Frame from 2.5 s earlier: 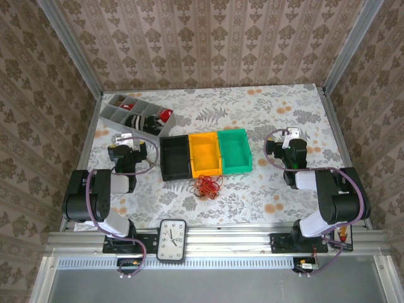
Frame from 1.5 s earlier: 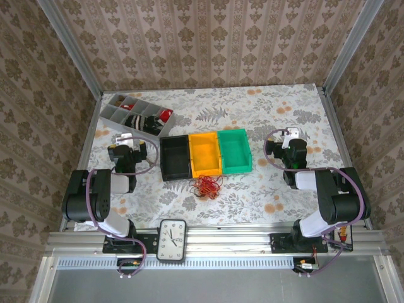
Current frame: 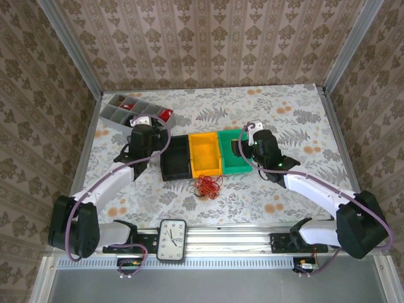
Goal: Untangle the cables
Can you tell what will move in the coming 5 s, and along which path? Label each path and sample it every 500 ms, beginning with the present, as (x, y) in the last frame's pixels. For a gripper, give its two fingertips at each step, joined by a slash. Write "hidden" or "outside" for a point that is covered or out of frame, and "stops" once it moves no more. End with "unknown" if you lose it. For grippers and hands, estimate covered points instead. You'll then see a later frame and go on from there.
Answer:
black plastic bin: (175, 158) (183, 151) (190, 144) (197, 137) stops
yellow plastic bin: (205, 155) (212, 149) (219, 143) (225, 137) stops
green plastic bin: (235, 151) (241, 146) (248, 141) (254, 136) stops
tangle of red, orange and black cables: (206, 187) (206, 187) (206, 187) (206, 187) (206, 187) (206, 187) (208, 185) (209, 181) (206, 175) (199, 170) (193, 165)
thin red cable: (211, 184) (211, 184) (211, 184) (211, 184) (211, 184) (211, 184) (214, 180) (223, 172) (240, 166) (264, 166) (287, 167)
thin red cable: (208, 186) (208, 186) (208, 186) (208, 186) (208, 186) (208, 186) (210, 183) (212, 178) (210, 173) (205, 169) (200, 165)
thin black cable: (203, 189) (203, 189) (203, 189) (203, 189) (203, 189) (203, 189) (204, 187) (206, 185) (203, 181) (196, 176) (190, 171)
robot's left gripper: (140, 136)/(162, 132) (156, 156)/(168, 154) (173, 149)/(175, 149) (183, 133)/(188, 133) (176, 135)/(189, 136) (185, 165)/(196, 169) (198, 171)/(207, 175) (202, 174)/(202, 174) (197, 168)/(197, 168) (186, 162)/(186, 162) (176, 160)/(176, 160)
robot's right gripper: (235, 140)/(251, 136) (238, 142)/(254, 141) (237, 144)/(253, 142) (217, 166)/(230, 158) (206, 182)/(211, 175) (208, 180)/(208, 179) (215, 173)/(215, 172) (230, 161)/(230, 161) (266, 145)/(266, 145) (297, 149)/(297, 149) (314, 156)/(314, 156)

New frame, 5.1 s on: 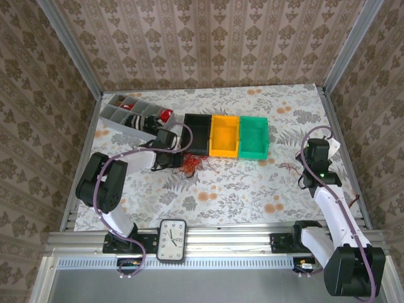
tangle of red, orange and black cables: (191, 164) (205, 173) (207, 171) (207, 168) (208, 167) (208, 167) (208, 167) (208, 168) (208, 169) (208, 170) (208, 172)
thin red cable: (294, 167) (281, 125) (263, 126) (256, 132) (252, 137) stops
thin red cable: (199, 163) (214, 172) (215, 170) (216, 168) (216, 167) (216, 167) (216, 167) (217, 168) stops
thin black cable: (188, 170) (199, 178) (201, 176) (201, 174) (201, 173) (201, 173) (202, 173) (203, 174) (203, 174) stops
robot's left gripper: (181, 162)/(181, 162) (198, 167)/(198, 167) (200, 163)/(200, 163) (200, 161)/(200, 161) (200, 161)/(200, 161) (200, 161)/(200, 161) (200, 161)/(200, 161) (202, 162)/(202, 162) (202, 163)/(202, 163) (202, 163)/(202, 163) (203, 166)/(203, 166)
robot's right gripper: (313, 153)/(313, 153) (300, 111)/(300, 111) (277, 111)/(277, 111) (264, 116)/(264, 116) (261, 121)/(261, 121) (256, 127)/(256, 127) (253, 118)/(263, 121) (224, 149)/(233, 147) (216, 161)/(224, 158) (216, 164)/(224, 160) (215, 168)/(222, 164)

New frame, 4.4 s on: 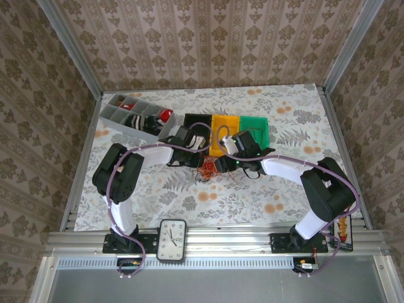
tangle of red, orange and black cables: (208, 169) (208, 171) (208, 175) (208, 179) (213, 177) (219, 173) (224, 170) (228, 171) (232, 173) stops
thin red cable: (217, 169) (217, 170) (218, 174) (218, 178) (225, 176) (233, 172) (240, 169) (243, 169) (246, 169) stops
thin black cable: (203, 175) (203, 177) (203, 180) (204, 183) (210, 181) (217, 177) (224, 175) (229, 176) (235, 177) (239, 178) (238, 177)
robot's left gripper: (202, 163)/(202, 163) (202, 165)/(202, 165) (204, 168)/(204, 168) (204, 172)/(204, 172) (204, 172)/(204, 172) (204, 169)/(204, 169) (199, 165)/(199, 165) (196, 165)/(196, 165) (214, 158)/(221, 164) (238, 165)/(243, 172) (240, 169)/(240, 169)
robot's right gripper: (216, 164)/(224, 160) (215, 167)/(223, 163) (214, 173)/(221, 168) (213, 175)/(220, 169) (216, 170)/(216, 170) (246, 154)/(246, 154) (271, 152)/(271, 152) (279, 154)/(279, 154) (268, 156)/(268, 156) (265, 152)/(265, 152) (264, 150)/(264, 150)

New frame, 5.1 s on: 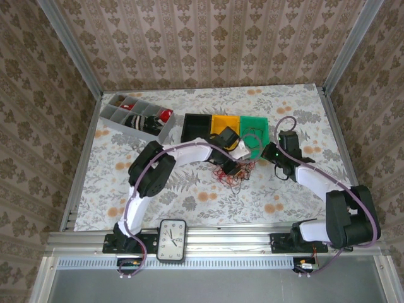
tangle of red, orange and black cables: (232, 174) (223, 173) (216, 171) (209, 169) (208, 169) (203, 168) (199, 169) (202, 170) stops
thin red cable: (247, 167) (258, 165) (274, 166) (289, 167) (274, 169) (276, 169) (280, 167) (273, 167) (270, 165) (270, 163) (269, 161)
thin black cable: (238, 177) (237, 173) (238, 170) (238, 168) (233, 169) stops
robot's left gripper: (237, 171)/(237, 171) (211, 167)/(211, 167) (207, 166)/(207, 166) (202, 163)/(202, 163) (206, 164)/(206, 164) (184, 158)/(184, 158) (204, 161)/(213, 168) (237, 159)/(242, 168) (249, 168)/(252, 176) stops
robot's right gripper: (266, 149)/(266, 149) (285, 155)/(285, 155) (308, 159)/(308, 159) (324, 162)/(324, 162) (288, 154)/(288, 154) (312, 154)/(312, 154) (307, 154)/(307, 154) (296, 153)/(296, 153) (293, 146)/(293, 146) stops

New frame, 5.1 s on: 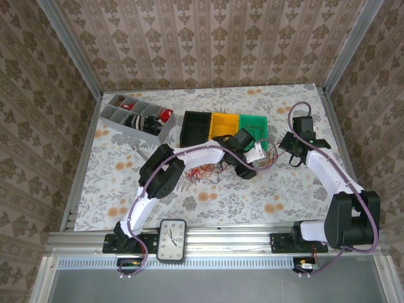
tangle of red, orange and black cables: (202, 170) (202, 170) (201, 170) (192, 170) (185, 173) stops
thin red cable: (269, 160) (272, 158) (277, 155) (285, 160) (285, 146) (274, 121) (260, 129) (250, 138) (249, 137) (250, 135) (252, 133)
thin black cable: (234, 169) (235, 166) (235, 162) (230, 158) stops
robot's left gripper: (249, 166)/(252, 175) (247, 171)/(248, 171) (228, 166)/(228, 166) (201, 153)/(201, 153) (205, 155)/(205, 155) stops
robot's right gripper: (290, 144)/(290, 144) (295, 144)/(295, 144) (301, 146)/(301, 146) (314, 151)/(314, 151) (316, 142)/(316, 142) (292, 110)/(292, 110) (272, 116)/(272, 116) (255, 126)/(255, 126) (253, 130)/(253, 130) (264, 122)/(264, 122) (261, 121)/(268, 122)

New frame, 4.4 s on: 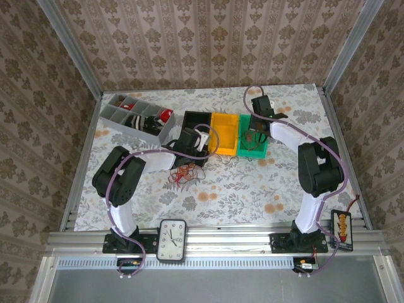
black plastic bin: (196, 132) (196, 132) (197, 131) (199, 132) (203, 133) stops
yellow plastic bin: (223, 134) (224, 134) (225, 133) (227, 133) (231, 131) stops
green plastic bin: (252, 136) (253, 136) (254, 136) (256, 135) (260, 130) stops
tangle of red, orange and black cables: (185, 173) (185, 173) (186, 173) (186, 173) (187, 171) (187, 170) (188, 169) (188, 169) (191, 167) (195, 164) (202, 171)
thin red cable: (250, 140) (251, 139) (251, 139) (253, 137) (257, 133) stops
thin red cable: (250, 135) (252, 133) (253, 131) (255, 129) (258, 125) stops
robot's left gripper: (207, 156)/(207, 156) (207, 154)/(207, 154) (207, 155)/(207, 155) (210, 158)/(210, 158) (221, 151)/(225, 153) (180, 141)/(192, 142) (170, 181)/(181, 181) (170, 180)/(180, 180) (177, 176)/(184, 178) (182, 165)/(182, 165) (204, 168)/(206, 169)
robot's right gripper: (261, 123)/(261, 123) (263, 120)/(266, 120) (266, 126)/(276, 129) (265, 140)/(274, 142) (271, 117)/(280, 121) (250, 131)/(259, 132) (244, 139)/(254, 140) (244, 139)/(254, 140) (245, 139)/(254, 140) (245, 139)/(254, 140) (230, 145)/(239, 144)

